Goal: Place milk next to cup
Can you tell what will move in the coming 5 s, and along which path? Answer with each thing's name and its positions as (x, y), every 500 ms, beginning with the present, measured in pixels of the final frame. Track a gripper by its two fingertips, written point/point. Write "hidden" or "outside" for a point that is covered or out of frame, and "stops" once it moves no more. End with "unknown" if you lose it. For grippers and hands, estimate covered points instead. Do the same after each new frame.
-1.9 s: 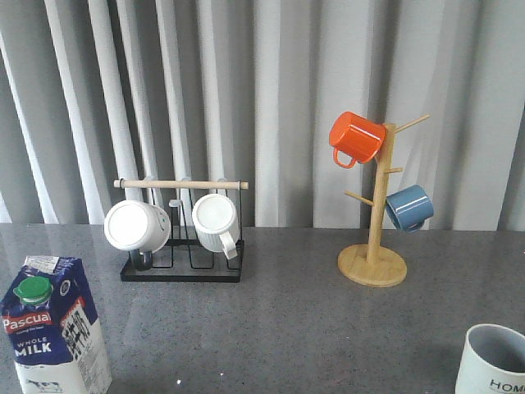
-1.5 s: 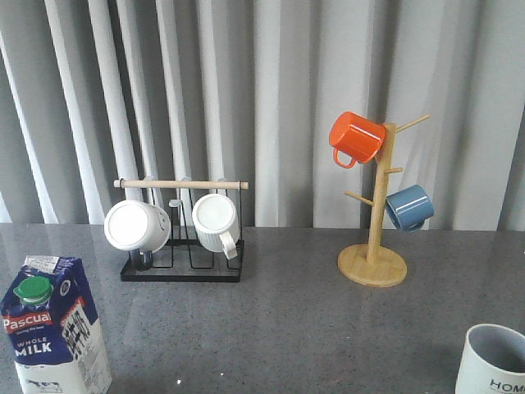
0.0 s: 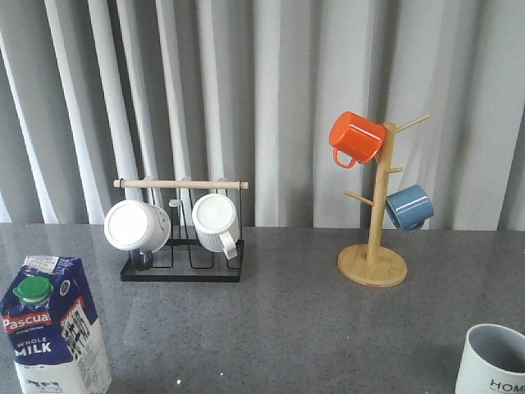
white HOME mug: (495, 365) (501, 366) (485, 363) (417, 356) (372, 355) (354, 355) (342, 353) (338, 351) stops
robot's right gripper: outside outside outside (475, 346)/(478, 346) (428, 349)/(430, 349) (419, 348)/(421, 348) (396, 355)/(398, 355) (390, 367)/(402, 367) (399, 374)/(415, 371) (448, 335)/(466, 328) outside

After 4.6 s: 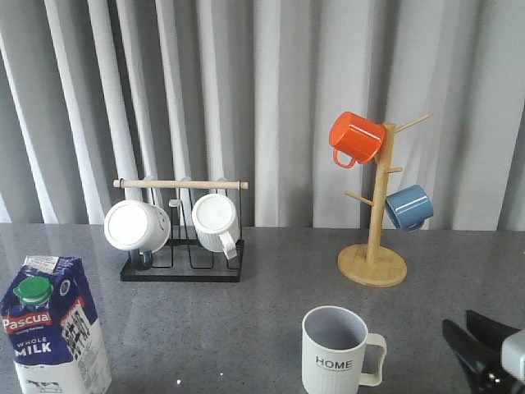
robot's left gripper: outside outside outside outside outside outside outside outside/(33, 308) outside/(51, 304) (5, 289)/(65, 293) (27, 303)/(78, 306)
robot's right gripper: (478, 333)/(497, 326) outside outside stops

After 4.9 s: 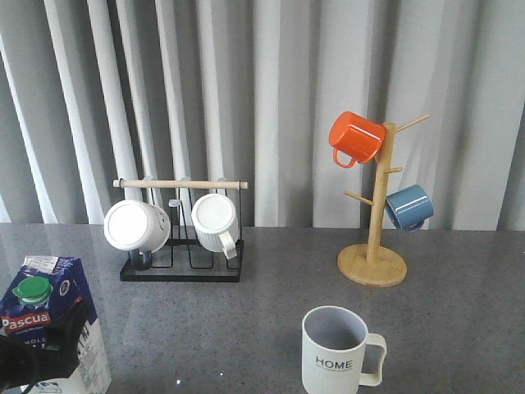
blue and white milk carton: (56, 332) (53, 330) (52, 329) (51, 328) (38, 301) (130, 271) (211, 294) (248, 317) (265, 320) (256, 321) (253, 321)
robot's left gripper: (22, 302)/(77, 305) (37, 303)/(70, 304) (35, 302)/(68, 302) (34, 303)/(67, 303) outside/(27, 254) (115, 225)/(157, 221) (208, 266)/(245, 261) (232, 290)/(267, 287) (255, 289)/(289, 290) (243, 290)/(277, 290) (239, 295)/(272, 293)

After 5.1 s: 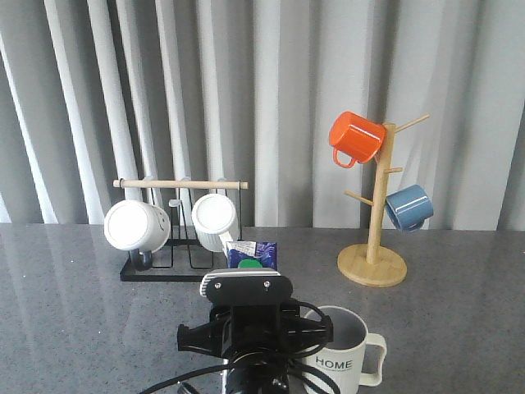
robot's left gripper: (239, 295)/(272, 293) (239, 295)/(272, 293) (239, 296)/(272, 294) (242, 298)/(275, 296) (234, 309)/(292, 306) (216, 219)/(280, 213) (203, 148)/(203, 148) (443, 48)/(443, 48) (382, 258)/(382, 259) (41, 254)/(41, 254) outside

